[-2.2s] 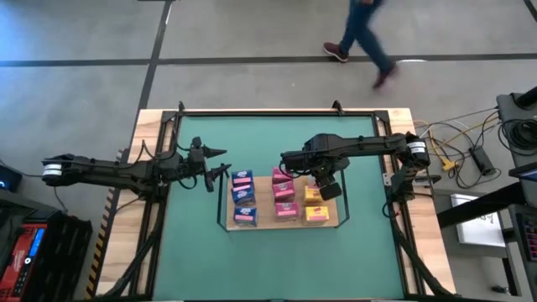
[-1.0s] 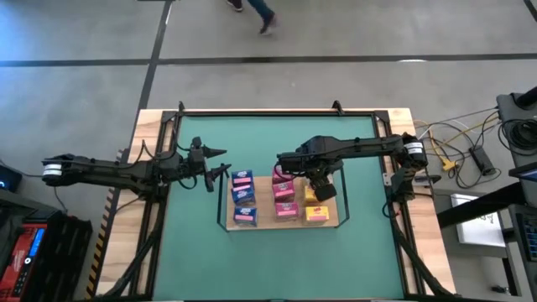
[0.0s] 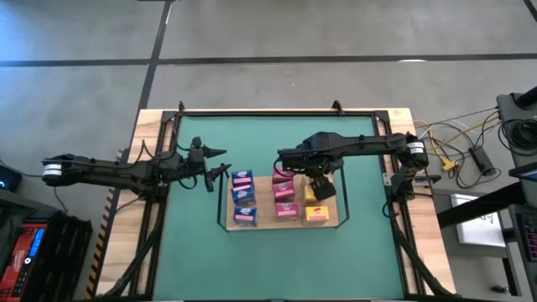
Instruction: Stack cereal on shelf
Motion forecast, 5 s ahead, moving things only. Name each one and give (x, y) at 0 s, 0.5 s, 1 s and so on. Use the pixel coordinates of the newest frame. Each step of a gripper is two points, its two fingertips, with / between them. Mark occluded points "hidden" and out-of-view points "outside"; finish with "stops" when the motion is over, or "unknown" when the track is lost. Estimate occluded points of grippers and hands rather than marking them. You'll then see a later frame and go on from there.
robot's right gripper: (308, 172)/(313, 183) (310, 169)/(315, 181) (305, 152)/(314, 162) (285, 117)/(298, 114) (285, 111)/(297, 107) (281, 115)/(289, 106) (313, 119)/(320, 111) (331, 119)/(339, 113) (345, 125)/(353, 120) (353, 128)/(360, 123) (354, 130)/(361, 125)

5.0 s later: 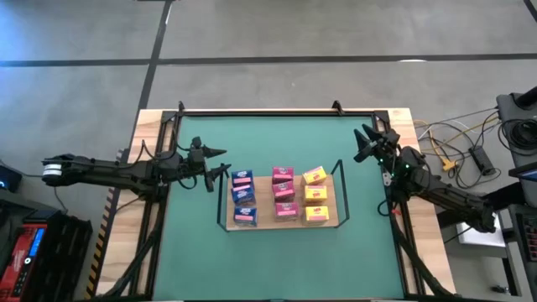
robot's left gripper: (227, 152)/(231, 165) (227, 152)/(231, 165) (226, 152)/(230, 164) (212, 148)/(216, 161) (202, 143)/(208, 154) stops

